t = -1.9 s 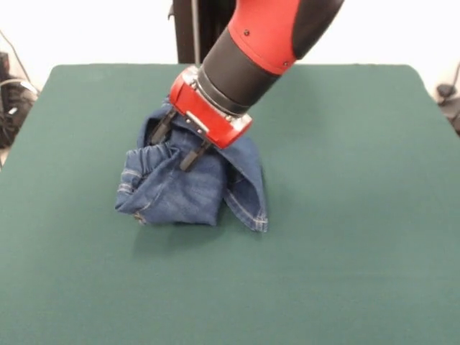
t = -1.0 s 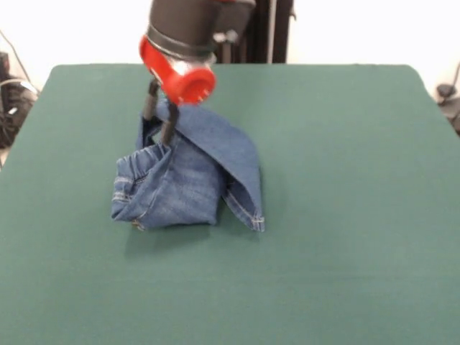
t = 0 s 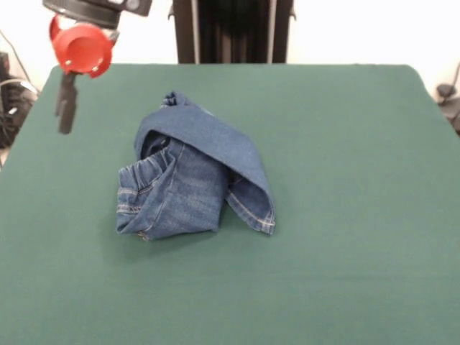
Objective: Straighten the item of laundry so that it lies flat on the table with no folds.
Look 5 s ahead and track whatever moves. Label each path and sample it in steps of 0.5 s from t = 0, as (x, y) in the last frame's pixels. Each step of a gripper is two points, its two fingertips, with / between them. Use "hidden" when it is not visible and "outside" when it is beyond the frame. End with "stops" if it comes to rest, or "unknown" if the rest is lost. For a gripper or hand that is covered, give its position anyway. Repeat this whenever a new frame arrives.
robot gripper: (59, 115)/(64, 133) (72, 134)/(81, 149) (110, 150)/(124, 163) (127, 159)/(143, 169) (138, 164)/(156, 172) (167, 172)/(189, 180) (177, 174)/(200, 182) (174, 166)/(196, 174) (147, 141)/(167, 149) (124, 132)/(142, 141) (126, 141)/(142, 154)

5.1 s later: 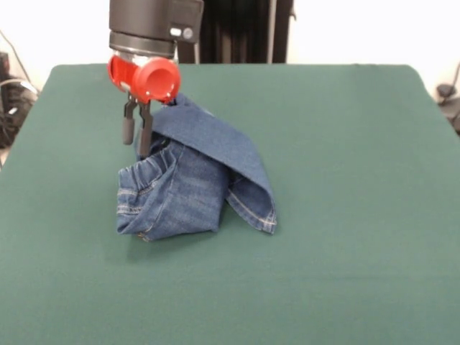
robot gripper: (127, 144)/(143, 157) (130, 152)/(145, 166) (132, 159)/(147, 174) (126, 161)/(140, 176) (93, 147)/(105, 158) (75, 142)/(87, 152) (91, 158)/(106, 166) (112, 175)/(128, 182) (124, 186)/(139, 192) stops

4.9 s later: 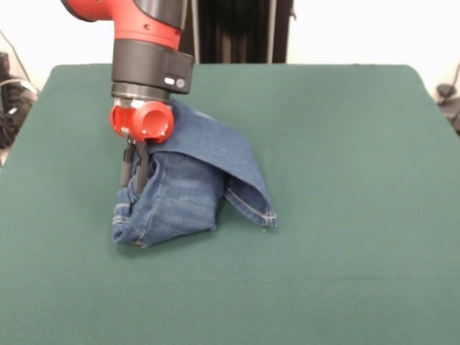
blue denim jeans: (190, 174) (196, 175) (207, 178) stops
robot gripper: (124, 186)/(139, 193) (132, 188)/(148, 193) (148, 191)/(155, 194) (156, 188)/(162, 190) (164, 173)/(169, 175) (154, 156)/(160, 158) (133, 152)/(141, 156) (111, 160)/(125, 169) (98, 163)/(114, 173) (100, 161)/(118, 169) (106, 163)/(126, 167)

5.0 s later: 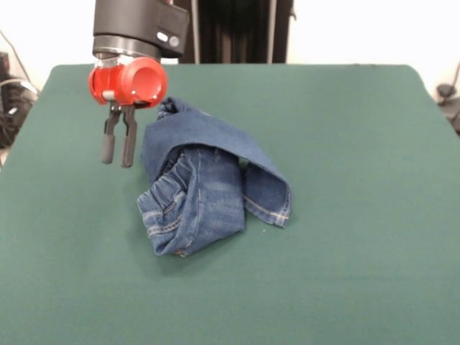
blue denim jeans: (208, 178) (208, 178) (212, 178) (213, 179) (211, 180) (213, 181) (221, 182) (231, 180) (237, 170) (227, 150) (184, 134)
robot gripper: (106, 163)/(126, 167) (127, 175)/(148, 178) (157, 188)/(178, 194) (161, 194)/(181, 202) (156, 195)/(174, 204) (161, 205)/(171, 211) (173, 210)/(178, 215) (191, 211)/(197, 215) (205, 192)/(212, 196) (190, 141)/(199, 145) (124, 88)/(133, 94)

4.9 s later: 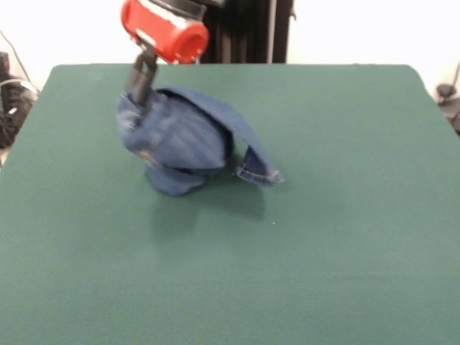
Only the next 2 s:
blue denim jeans: (190, 138) (160, 119) (116, 74) (119, 29) (114, 5)
robot gripper: (130, 99)/(139, 104) (101, 45)/(109, 51) outside outside outside

